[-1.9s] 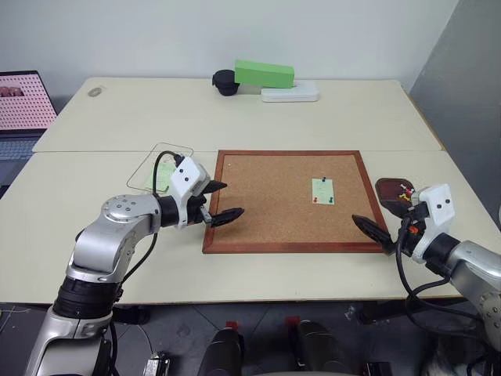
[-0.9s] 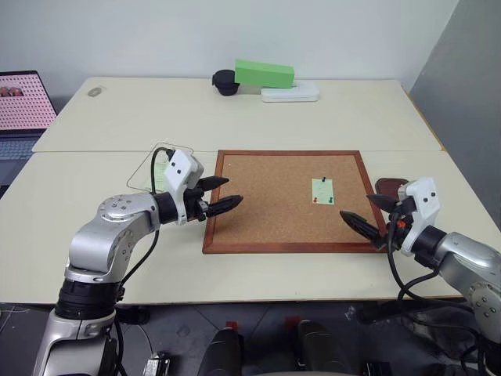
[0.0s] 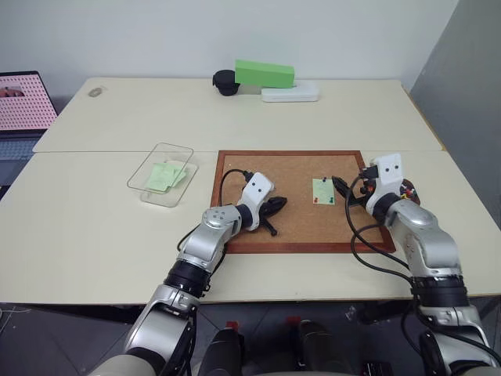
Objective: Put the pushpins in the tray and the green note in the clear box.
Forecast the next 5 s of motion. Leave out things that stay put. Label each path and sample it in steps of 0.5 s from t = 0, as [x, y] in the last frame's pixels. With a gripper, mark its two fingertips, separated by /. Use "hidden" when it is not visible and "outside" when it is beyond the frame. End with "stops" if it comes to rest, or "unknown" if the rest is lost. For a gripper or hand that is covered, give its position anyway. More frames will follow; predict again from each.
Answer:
blue pushpin: [324, 179] [324, 179] hidden hidden hidden hidden hidden hidden hidden hidden [388, 197]
right gripper: [331, 176]/[361, 170] [309, 179]/[334, 169] [312, 177]/[328, 171] [317, 176]/[322, 173] [316, 167]/[318, 166] [344, 162]/[346, 160] [371, 171]/[373, 169] [390, 181]/[394, 178] [363, 189]/[371, 184] [336, 197]/[349, 190] [322, 200]/[332, 195]

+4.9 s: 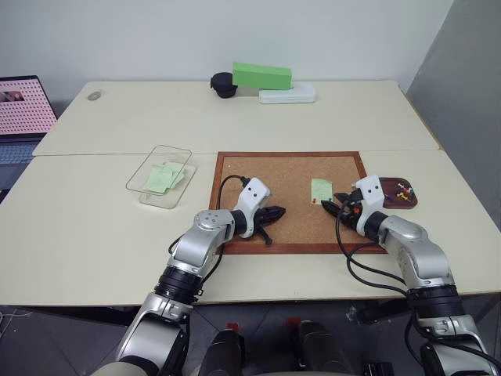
green pushpin: [331, 200] hidden hidden hidden hidden hidden [394, 193] [394, 193] [394, 193] hidden [394, 193]
red pushpin: [315, 200] [315, 200] [315, 200] [315, 200] [315, 200] [315, 200] hidden hidden hidden hidden [310, 188]
green note: [322, 192] [322, 192] [321, 191] [321, 191] [321, 191] [319, 191] [319, 191] [319, 191] [319, 184] [323, 178] [317, 173]
left gripper: [285, 208]/[286, 211] [285, 211]/[285, 212] [285, 211]/[285, 213] [286, 211]/[287, 213] [286, 211]/[287, 213] [284, 212]/[284, 214] [284, 212]/[285, 215] [283, 213]/[284, 216] [283, 214]/[283, 216] [285, 194]/[285, 196] [295, 174]/[294, 178]
right gripper: [321, 201]/[333, 194] [324, 197]/[326, 196] [353, 185]/[356, 183] [391, 181]/[394, 179] [390, 175]/[406, 172] [361, 179]/[378, 172] [305, 197]/[319, 189] [306, 197]/[312, 193] [308, 188]/[310, 185] [312, 184]/[314, 181] [306, 188]/[307, 184]

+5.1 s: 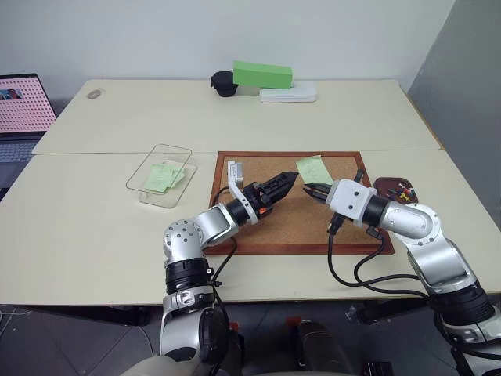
red pushpin: [310, 188] [301, 200] hidden hidden hidden hidden hidden hidden hidden hidden hidden
green note: [315, 172] [305, 183] [300, 179] [300, 187] [326, 203] [338, 207] [337, 207] [336, 208] [336, 208] [336, 208] [327, 202]
left gripper: [298, 172]/[297, 176] [304, 171]/[301, 178] [304, 175]/[302, 178] [304, 184]/[303, 186] [329, 200]/[329, 202] [340, 206]/[340, 208] [340, 207]/[340, 209] [338, 208]/[338, 210] [338, 208]/[338, 210] [338, 208]/[338, 210] [330, 201]/[330, 204]
right gripper: [303, 189]/[305, 185] [294, 201]/[294, 197] [288, 197]/[290, 194] [296, 173]/[298, 169] [365, 173]/[367, 170] [388, 183]/[390, 180] [390, 186]/[396, 182] [389, 186]/[403, 180] [386, 190]/[414, 161] [386, 190]/[411, 156] [391, 179]/[408, 153]

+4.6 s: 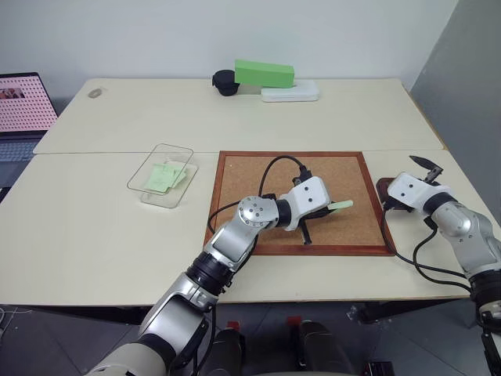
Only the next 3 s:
green note: [336, 208] [325, 200] [315, 192] [295, 177] [222, 133] hidden hidden
left gripper: [338, 208]/[338, 210] [328, 200]/[328, 202] [317, 192]/[317, 194] [298, 176]/[299, 179] [196, 143]/[199, 144] [149, 152]/[165, 151] [142, 152]/[177, 150]
right gripper: [387, 190]/[409, 156] [391, 177]/[408, 152] [396, 163]/[406, 149] [387, 156]/[415, 163] [312, 165]/[340, 140] [276, 168]/[302, 138] [279, 165]/[308, 139]

